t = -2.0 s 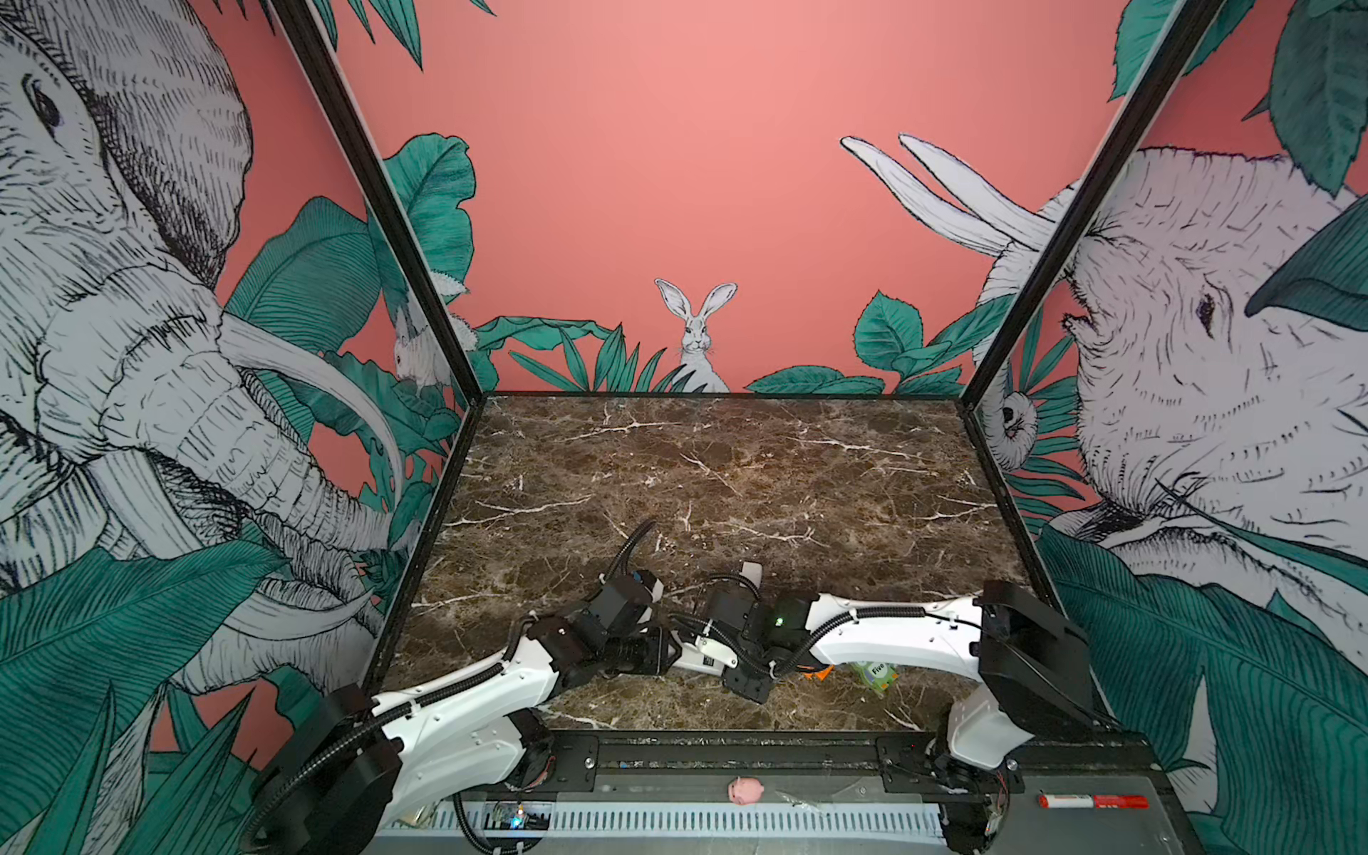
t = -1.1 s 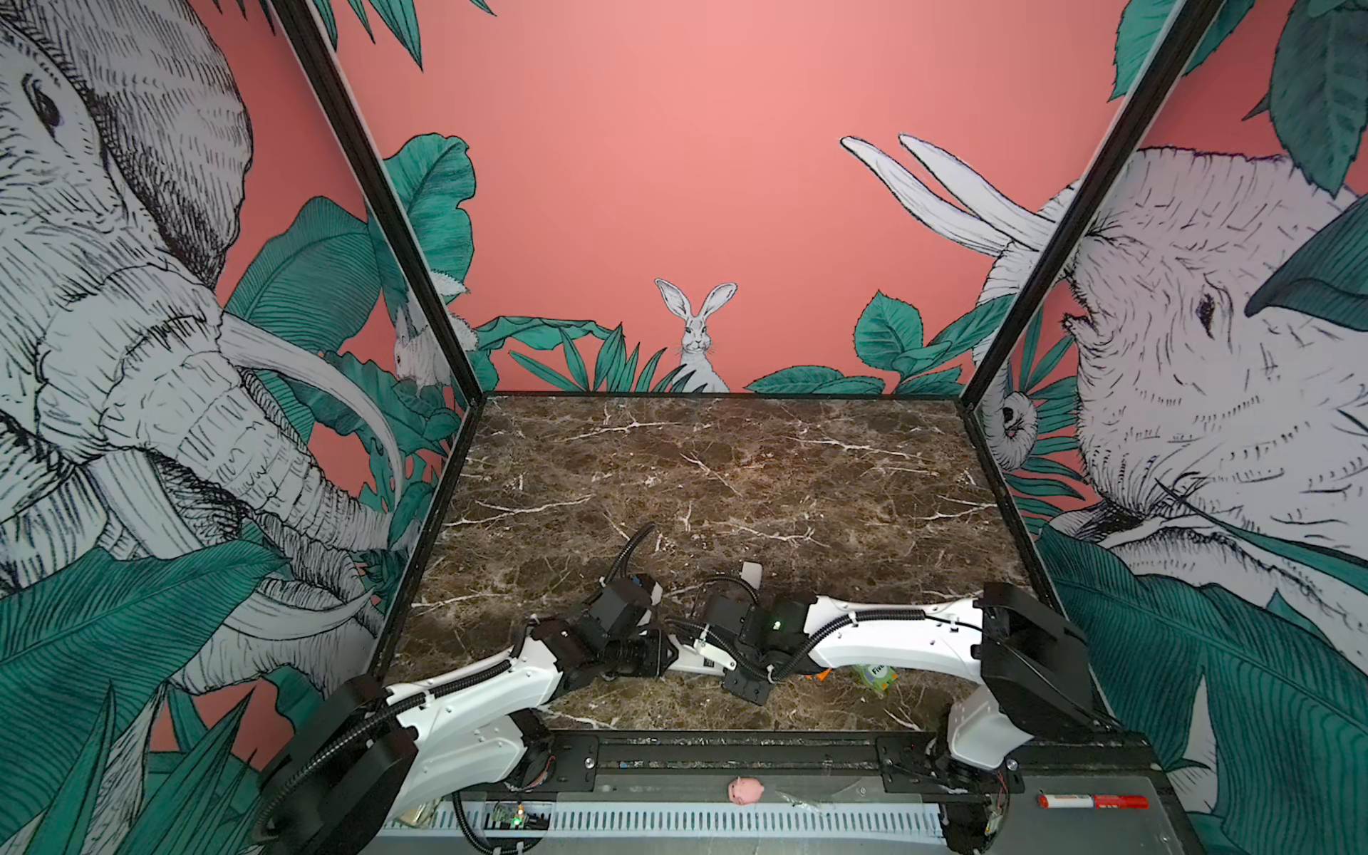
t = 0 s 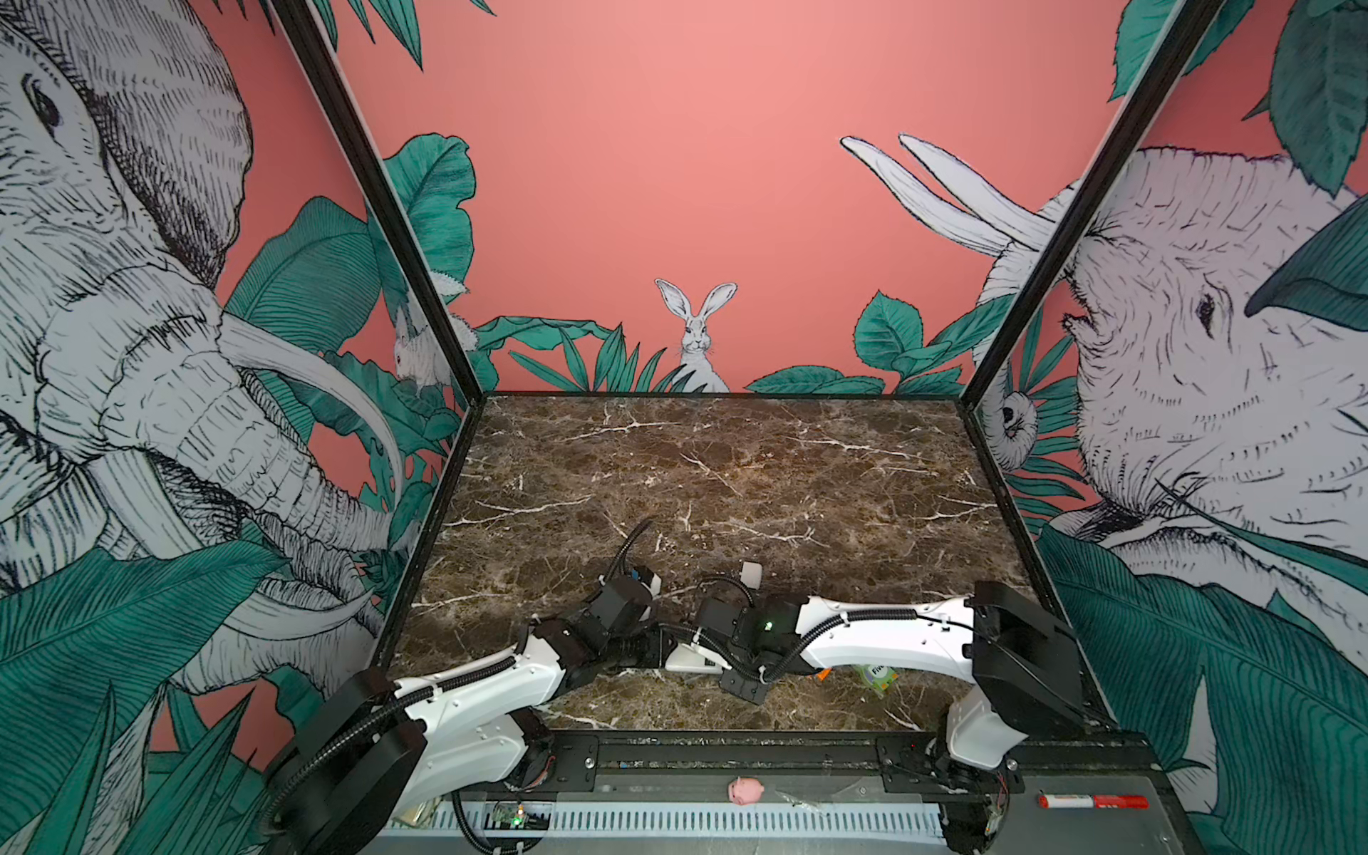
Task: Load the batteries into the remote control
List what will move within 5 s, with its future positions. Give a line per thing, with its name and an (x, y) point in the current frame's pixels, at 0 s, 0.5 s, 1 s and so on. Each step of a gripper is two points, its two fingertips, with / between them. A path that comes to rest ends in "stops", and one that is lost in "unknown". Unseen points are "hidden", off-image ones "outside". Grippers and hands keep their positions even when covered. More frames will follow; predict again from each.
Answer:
left gripper: (671, 663)/(678, 637) (671, 663)/(678, 637) (673, 671)/(678, 646) (674, 672)/(678, 645) (676, 666)/(680, 641) (678, 665)/(683, 639) (681, 665)/(687, 641) (673, 678)/(683, 650) (668, 689)/(682, 660) (670, 694)/(678, 665) (678, 701)/(669, 669)

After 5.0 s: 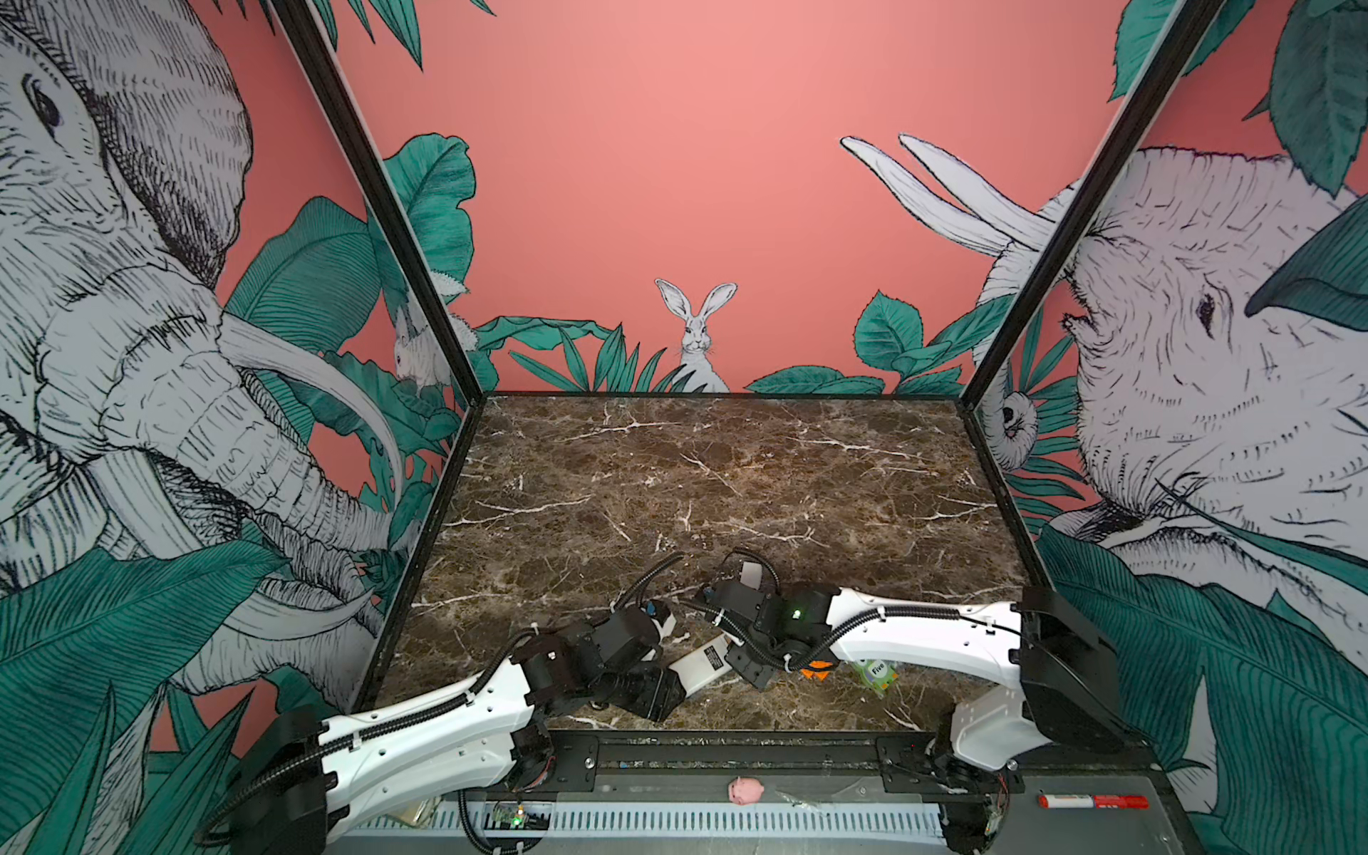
left gripper: (678, 701)/(669, 669) (682, 699)/(673, 667) (690, 695)/(681, 661) (698, 691)/(689, 654) (703, 687)/(695, 649) (703, 684)/(696, 647) (700, 680)/(695, 645) stops
right gripper: (733, 656)/(737, 643) (749, 652)/(753, 639) (757, 650)/(761, 638) (765, 649)/(769, 636) (768, 650)/(773, 638) (765, 659)/(769, 646) (760, 664)/(764, 651) (754, 666)/(759, 653) stops

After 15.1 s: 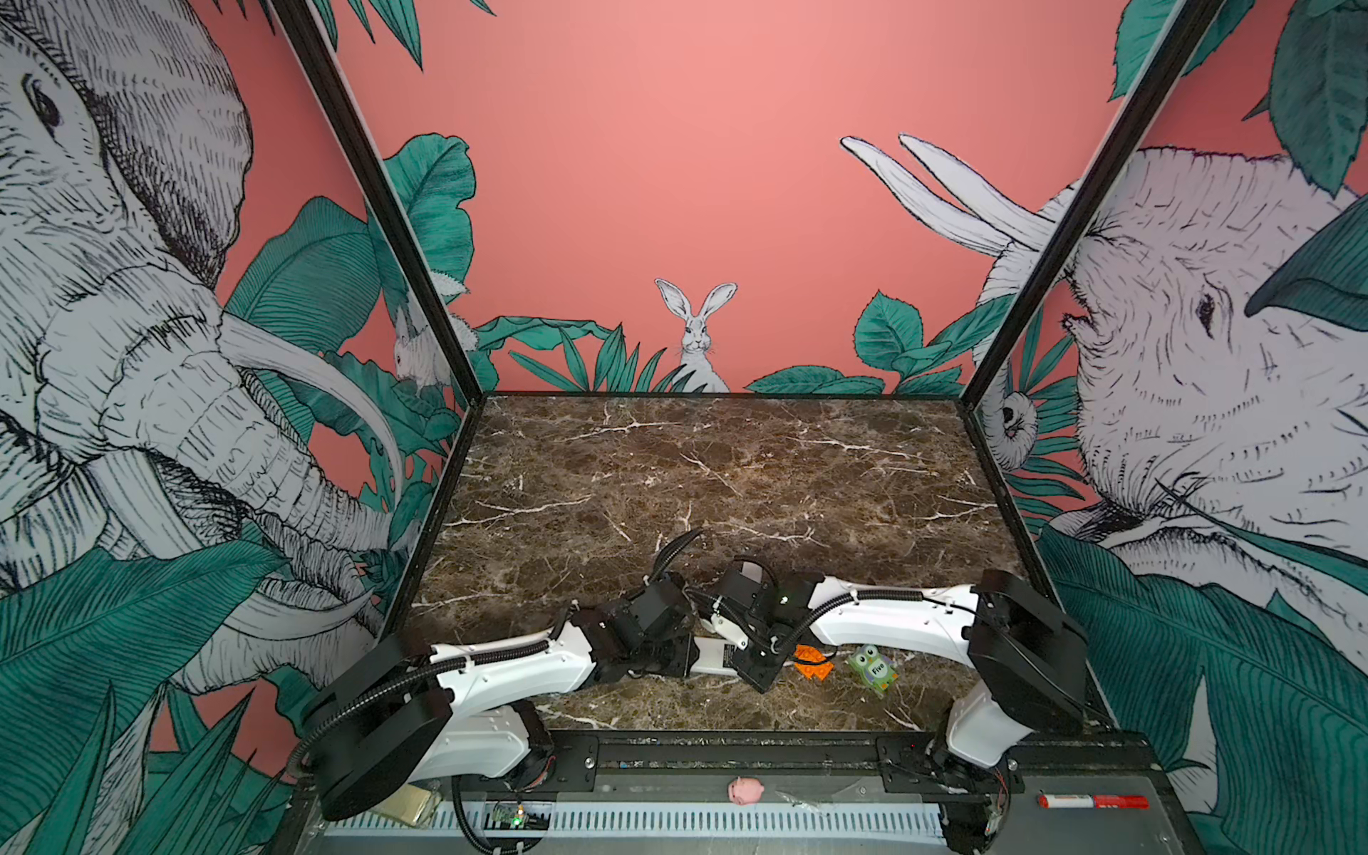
right gripper: (735, 665)/(740, 652) (735, 665)/(740, 652) (738, 663)/(742, 650) (739, 664)/(743, 651) (741, 665)/(746, 652) (745, 666)/(749, 653) (745, 667)/(749, 654) (742, 667)/(746, 654) (740, 661)/(745, 648) (744, 630)/(749, 617) (747, 600)/(753, 585)

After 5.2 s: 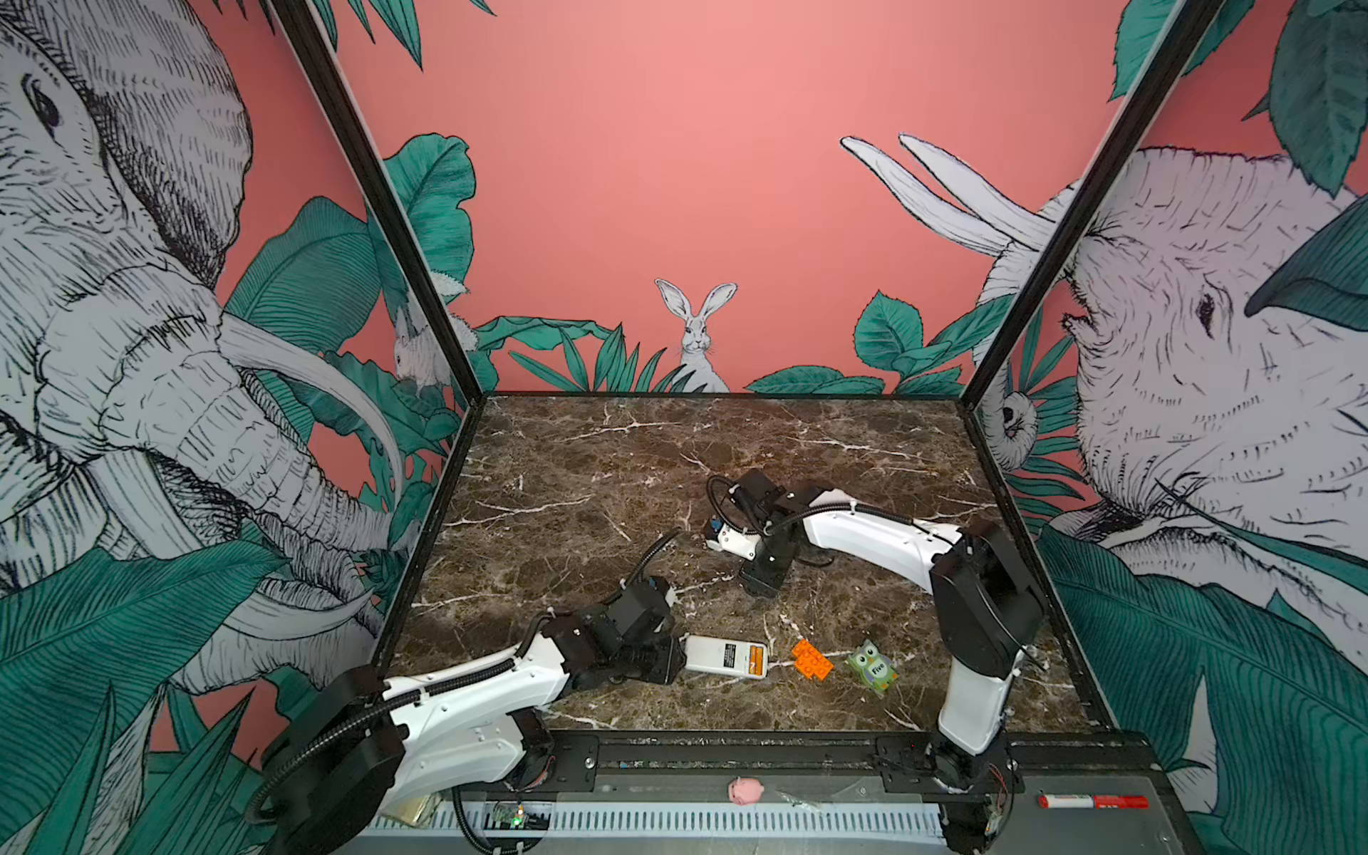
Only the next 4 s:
right gripper: (748, 588)/(755, 573) (747, 586)/(754, 569) (746, 586)/(752, 566) (746, 584)/(752, 566) (749, 596)/(755, 580) (753, 619)/(760, 604) (756, 652)/(762, 637) (751, 658)/(758, 643) (743, 635)/(749, 620)

